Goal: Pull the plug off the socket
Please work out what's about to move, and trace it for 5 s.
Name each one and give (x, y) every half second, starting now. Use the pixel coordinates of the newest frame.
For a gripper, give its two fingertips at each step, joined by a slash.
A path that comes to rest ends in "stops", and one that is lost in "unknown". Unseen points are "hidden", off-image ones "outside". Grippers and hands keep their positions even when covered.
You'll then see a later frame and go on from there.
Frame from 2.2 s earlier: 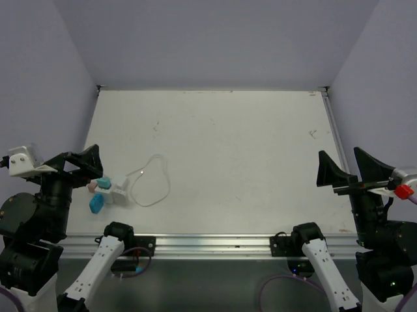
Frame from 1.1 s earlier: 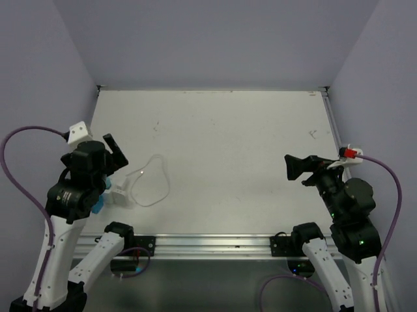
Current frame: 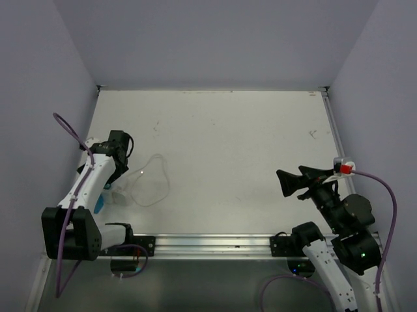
white cube socket with blue and white adapters: (108, 196) (108, 195) (108, 194) (121, 184) (164, 166) (184, 164) (194, 166) stops
teal charger plug with white cable: (104, 183) (104, 183) hidden hidden (177, 152) (186, 152) (197, 152) stops
robot's left gripper: (94, 191)/(113, 176) (96, 192)/(112, 177) (97, 192)/(111, 180) (108, 178)/(121, 169) (159, 153)/(175, 148) (188, 151)/(209, 149) (178, 138)/(200, 132) (165, 172)/(182, 164) (178, 169)/(191, 159) (178, 167)/(191, 157) (183, 168)/(194, 158)
robot's right gripper: (278, 170)/(299, 165) (278, 174)/(300, 168) (278, 174)/(300, 168) (276, 173)/(297, 168) (277, 173)/(298, 167) (278, 174)/(300, 169) (280, 173)/(302, 168) (278, 173)/(300, 168) (267, 171)/(288, 164) (259, 169)/(279, 161) (253, 169)/(272, 159)

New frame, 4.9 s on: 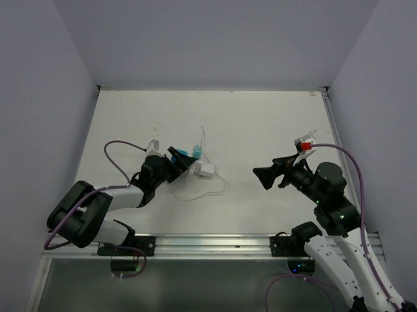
white cube socket with blue and white adapters: (194, 166) (194, 166) (193, 167) (192, 170) (193, 172) (193, 173) (194, 174) (194, 175) stops
teal charger plug with white cable: (197, 152) (197, 152) (196, 154) (195, 157) (196, 160) (196, 161) (198, 162) (199, 162) (199, 162) stops
robot's left gripper: (182, 169)/(194, 159) (183, 167)/(192, 159) (183, 167)/(190, 161) (183, 170)/(189, 164) (183, 172)/(189, 167) (183, 173)/(190, 168) (184, 175)/(190, 169) stops
robot's right gripper: (254, 169)/(272, 159) (252, 169)/(270, 159) (244, 179)/(259, 168) (220, 182)/(234, 173) (208, 176)/(224, 171) (201, 174)/(216, 165) (194, 172)/(207, 159) (195, 168)/(204, 158) (194, 169)/(200, 162) stops

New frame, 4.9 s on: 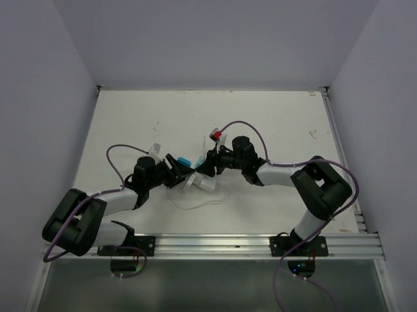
teal charger plug with white cable: (201, 162) (205, 161) (214, 136) hidden (255, 157) (250, 164) (248, 170) hidden (248, 170) hidden hidden
robot's right gripper: (197, 168)/(202, 163) (200, 165)/(204, 161) (209, 140)/(215, 135) (249, 148)/(258, 149) (245, 152)/(263, 154) (235, 159)/(254, 155) (247, 165)/(269, 162) (227, 180)/(243, 170) (204, 179)/(215, 167) (198, 189)/(207, 175) (201, 186)/(206, 177)

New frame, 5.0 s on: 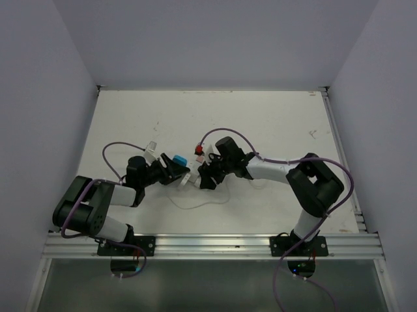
white cube socket with blue and white adapters: (192, 172) (192, 173) (197, 176) (206, 176) (205, 170) (204, 167) (203, 173) stops
small pink plug: (201, 159) (201, 160) (205, 162) hidden hidden hidden hidden (214, 164) stops
robot's left gripper: (183, 174)/(189, 169) (183, 177)/(187, 172) (183, 176)/(186, 171) (181, 169)/(181, 169) (171, 165)/(180, 160) (171, 178)/(183, 171) (178, 184)/(190, 177) (179, 177)/(193, 170) (182, 162)/(201, 165) (193, 164)/(209, 173) (192, 168)/(206, 179)
robot's right gripper: (201, 186)/(206, 177) (203, 188)/(208, 179) (210, 188)/(215, 178) (216, 192)/(222, 183) (212, 185)/(221, 177) (203, 184)/(215, 177) (202, 181)/(220, 172) (216, 172)/(236, 164) (223, 173)/(242, 166) (228, 173)/(247, 167) (230, 172)/(250, 167)

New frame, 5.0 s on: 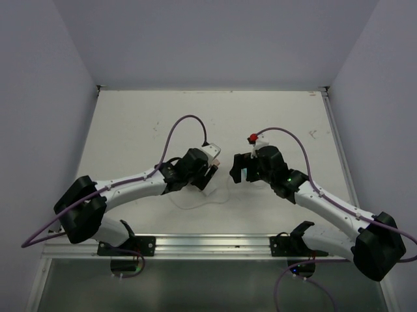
white cube socket with blue and white adapters: (201, 173) (201, 173) (201, 173) (201, 173) (201, 174) (201, 174) (202, 174) (203, 176) (204, 178) (205, 179) (197, 189)
small pink plug: (215, 163) (216, 163) (216, 163) (215, 163) (212, 163) (210, 162) (211, 162) (212, 164) (214, 166) (224, 155) (246, 132)
robot's left gripper: (192, 168)/(206, 179) (195, 167)/(207, 177) (194, 168)/(206, 178) (193, 170)/(204, 179) (191, 171)/(203, 180) (192, 168)/(205, 176) (194, 168)/(207, 175) (194, 171)/(207, 178) (196, 174)/(208, 180) (201, 171)/(213, 177) (189, 185)/(202, 191)
robot's right gripper: (230, 172)/(250, 167) (230, 173)/(250, 168) (230, 173)/(249, 168) (229, 170)/(247, 169) (215, 157)/(231, 159) (207, 156)/(221, 156) (205, 156)/(216, 157) (208, 158)/(214, 159) (213, 159)/(218, 161) (219, 153)/(224, 156) (245, 127)/(251, 130)

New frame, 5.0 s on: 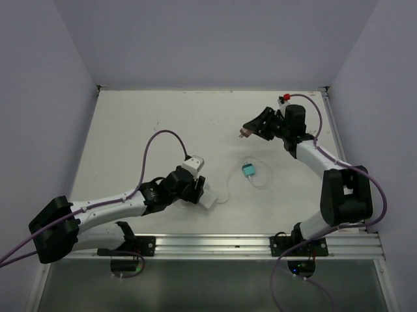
white cube socket with blue and white adapters: (197, 189) (197, 184) (195, 179) (192, 173) (191, 166) (190, 164) (190, 163) (192, 163) (194, 161) (168, 160) (148, 161)
small pink plug: (246, 131) (254, 148) (257, 150) hidden hidden hidden hidden hidden (257, 146) stops
robot's left gripper: (190, 185)/(202, 191) (187, 180)/(201, 186) (185, 175)/(199, 180) (182, 169)/(196, 173) (183, 162)/(197, 164) (183, 161)/(197, 163) (180, 160)/(195, 160) (182, 160)/(196, 160) (185, 160)/(198, 159) (186, 158)/(199, 156) (146, 160)/(160, 156)
robot's right gripper: (245, 126)/(250, 130) (252, 145)/(259, 149) (251, 147)/(266, 155) (240, 145)/(254, 150) (210, 165)/(221, 166) (205, 168)/(209, 168) (206, 166)/(209, 166) (210, 165)/(213, 166) (213, 165)/(216, 165) (218, 162)/(221, 163) (232, 169)/(232, 169)

